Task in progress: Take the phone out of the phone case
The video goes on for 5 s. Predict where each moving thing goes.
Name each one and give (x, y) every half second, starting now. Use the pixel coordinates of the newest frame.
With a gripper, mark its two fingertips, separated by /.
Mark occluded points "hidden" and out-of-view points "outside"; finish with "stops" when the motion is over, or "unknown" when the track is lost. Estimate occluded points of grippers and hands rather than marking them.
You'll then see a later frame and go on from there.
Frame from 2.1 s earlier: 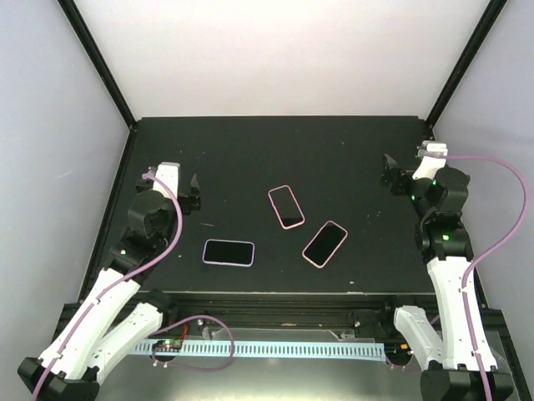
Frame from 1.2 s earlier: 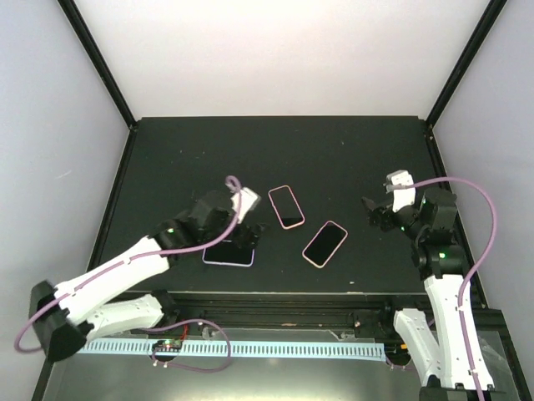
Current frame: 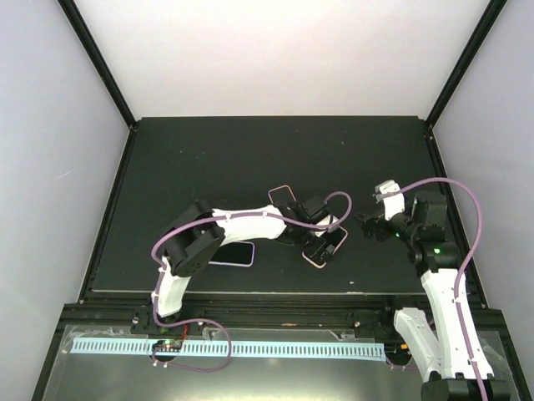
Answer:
dark magenta phone: (325, 244) (335, 247) (338, 246) (337, 246) (333, 248) (321, 254) (321, 252) (320, 242) (311, 216) (313, 210) (316, 209)
pale pink phone case: (325, 244) (335, 247) (338, 246) (337, 246) (333, 248) (321, 254) (321, 252) (320, 242) (311, 216) (313, 210) (316, 209)
robot's left gripper: (310, 242)/(329, 261) (328, 264)/(344, 286) (279, 203)/(303, 228) (213, 183)/(245, 203) (201, 186)/(235, 203) (203, 185)/(237, 203) (203, 185)/(237, 203) (202, 185)/(236, 202) (218, 191)/(250, 207) (272, 208)/(291, 217) (295, 201)/(307, 205)
robot's right gripper: (355, 215)/(382, 200) (355, 215)/(382, 200) (361, 230)/(385, 211) (356, 252)/(372, 236) (323, 250)/(337, 232) (314, 263)/(326, 238) (321, 264)/(334, 240) (325, 257)/(335, 239) (311, 233)/(324, 213) (310, 230)/(326, 213) (311, 226)/(328, 210)

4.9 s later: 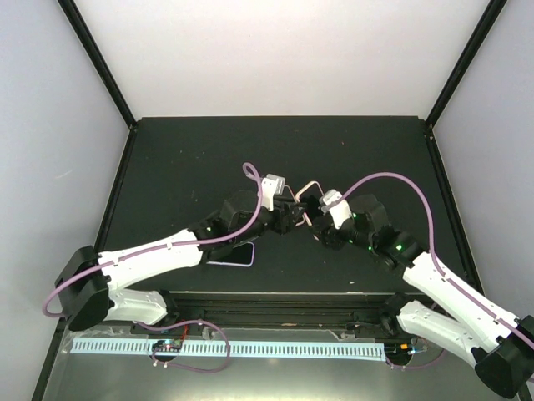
dark magenta phone: (315, 209) (318, 208) (315, 209) (292, 204) (287, 217) (282, 223) (278, 227) (277, 229) (272, 237) stops
pale pink phone case: (315, 209) (318, 208) (315, 209) (292, 204) (287, 217) (282, 222) (278, 226) (277, 228) (272, 236) stops
robot's left gripper: (293, 201)/(306, 207) (310, 200)/(313, 201) (308, 202)/(310, 203) (284, 194)/(286, 196) (275, 214)/(276, 217) (272, 210)/(273, 225) (276, 213)/(277, 222) (276, 218)/(276, 221) (271, 229)/(270, 232) stops
robot's right gripper: (311, 227)/(328, 210) (312, 224)/(330, 209) (307, 226)/(332, 204) (299, 233)/(314, 203) (290, 244)/(290, 230) (289, 241)/(289, 238) (287, 236)/(287, 234) (288, 242)/(287, 222) (305, 258)/(304, 237) (301, 267)/(298, 254) (298, 267)/(296, 257)

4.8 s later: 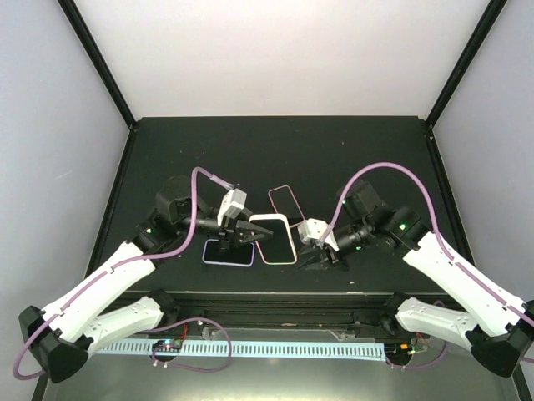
dark magenta phone: (273, 240) (274, 241) (276, 242) (278, 242) (278, 242) (279, 243) (279, 255) (276, 246) (273, 230) stops
pale pink phone case: (273, 239) (274, 240) (276, 242) (278, 242) (278, 242) (279, 242) (279, 255) (276, 246) (273, 230) stops
robot's left gripper: (272, 230)/(271, 233) (273, 231)/(272, 233) (275, 232)/(275, 235) (278, 233)/(277, 235) (279, 233)/(278, 235) (280, 232)/(279, 235) (280, 242)/(279, 245) (279, 243)/(278, 245) (271, 217)/(271, 220) stops
robot's right gripper: (299, 269)/(296, 257) (297, 266)/(295, 257) (297, 266)/(295, 260) (299, 268)/(296, 261) (299, 267)/(297, 261) (300, 265)/(298, 258) (304, 257)/(302, 251) (304, 235)/(304, 228) (301, 240)/(302, 220) (300, 248)/(299, 232) (299, 247)/(299, 231)

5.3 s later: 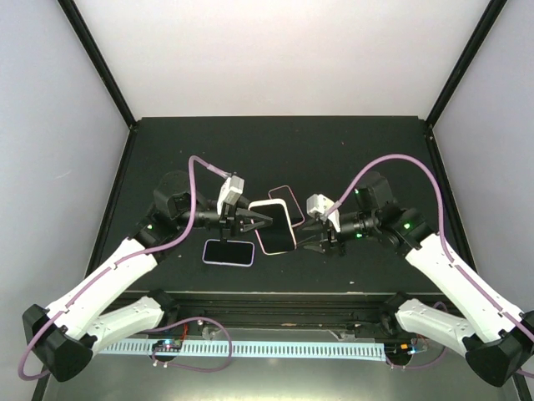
dark magenta phone: (273, 227) (273, 222) (274, 216) (274, 216) (273, 218) (273, 220) (274, 218) (284, 218) (318, 201) (331, 211) (332, 218)
pale pink phone case: (273, 226) (273, 222) (274, 216) (274, 215) (273, 217) (273, 219) (274, 216) (284, 216) (320, 200) (334, 211) (334, 218)
robot's left gripper: (271, 218)/(271, 221) (273, 214)/(272, 217) (274, 209)/(274, 211) (274, 208)/(274, 210) (274, 210)/(274, 212) (273, 211)/(273, 214) (274, 207)/(274, 210) (266, 183)/(271, 203) (269, 195)/(290, 214) (295, 233)/(317, 256) (298, 226)/(323, 247)
robot's right gripper: (298, 245)/(298, 230) (297, 239)/(299, 225) (297, 229)/(302, 216) (296, 226)/(301, 213) (291, 232)/(294, 216) (286, 231)/(287, 215) (284, 226)/(284, 223) (291, 231)/(291, 230) (327, 213)/(328, 213) (337, 223)/(338, 223) (337, 227)/(338, 227)

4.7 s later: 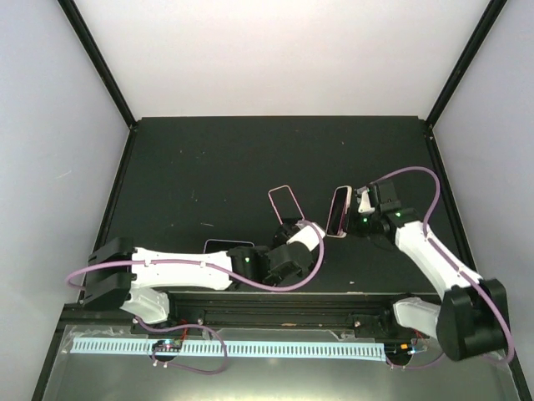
dark magenta phone: (336, 211) (328, 223) (322, 225) (318, 223) (316, 222) (313, 218) (312, 214) (312, 211) (316, 211) (316, 188) (309, 176)
pale pink phone case: (339, 211) (330, 223) (323, 224) (319, 223) (317, 221) (315, 217) (313, 213) (314, 210) (319, 210) (332, 201) (358, 186)
robot's left gripper: (298, 227)/(322, 250) (303, 230)/(326, 254) (303, 226)/(326, 247) (305, 225)/(327, 245) (303, 221)/(324, 239) (301, 214)/(318, 230) (304, 212)/(316, 227) (312, 219)/(316, 224) (314, 218)/(316, 219) (312, 207)/(313, 208) (296, 188)/(298, 188)
robot's right gripper: (341, 224)/(341, 224) (331, 235)/(332, 236) (327, 237)/(328, 237) (324, 235)/(324, 235) (322, 234)/(322, 234) (319, 226)/(320, 227) (317, 224)/(317, 224) (317, 221)/(318, 222) (320, 220)/(321, 220) (330, 212)/(331, 212) (361, 204)/(362, 204)

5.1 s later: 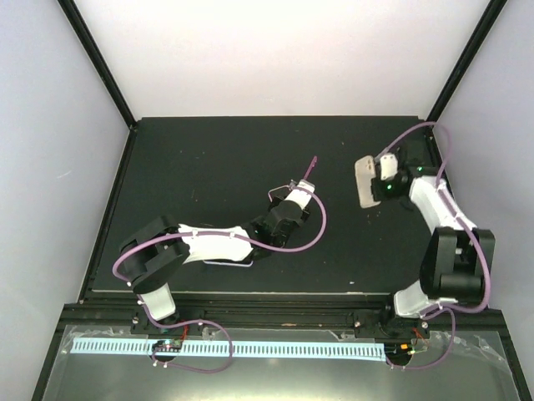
dark magenta phone: (306, 174) (306, 172) (310, 178) (316, 185) (325, 194) (319, 192) (304, 185) (311, 188) stops
pale pink phone case: (367, 181) (394, 179) (395, 187) stops
robot's left gripper: (298, 188)/(299, 189) (299, 188)/(300, 188) (302, 192)/(303, 193) (309, 196)/(311, 197) (328, 198)/(329, 199) (328, 202)/(329, 203) (307, 194)/(308, 195) (310, 200)/(313, 202) (296, 207)/(317, 219) (272, 208)/(301, 213) (271, 194)/(298, 188)
robot's right gripper: (374, 192)/(374, 191) (402, 186)/(403, 186) (401, 193)/(410, 195) (401, 197)/(417, 196) (377, 203)/(394, 199) (385, 192)/(402, 191) (385, 192)/(402, 191) (384, 193)/(401, 192) (385, 193)/(402, 191) (383, 195)/(401, 192) (382, 197)/(399, 194)

